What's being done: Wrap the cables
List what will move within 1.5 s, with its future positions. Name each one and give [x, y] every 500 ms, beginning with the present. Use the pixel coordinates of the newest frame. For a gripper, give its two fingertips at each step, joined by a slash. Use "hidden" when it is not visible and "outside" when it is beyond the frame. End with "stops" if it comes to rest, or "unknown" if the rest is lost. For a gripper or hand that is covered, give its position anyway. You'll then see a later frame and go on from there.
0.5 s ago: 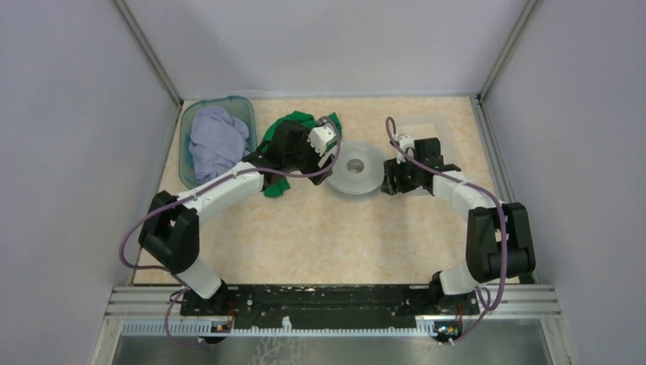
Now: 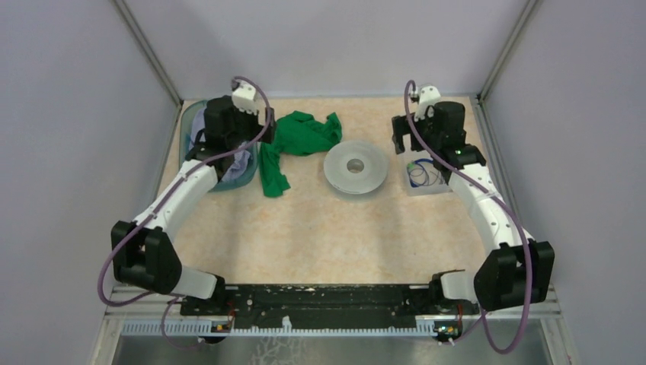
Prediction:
robot's left gripper: [250, 117]/[277, 124] [211, 116]/[240, 118] [218, 116]/[246, 123] [217, 118]/[244, 125]
robot's right gripper: [394, 138]/[424, 128] [411, 126]/[445, 122] stops

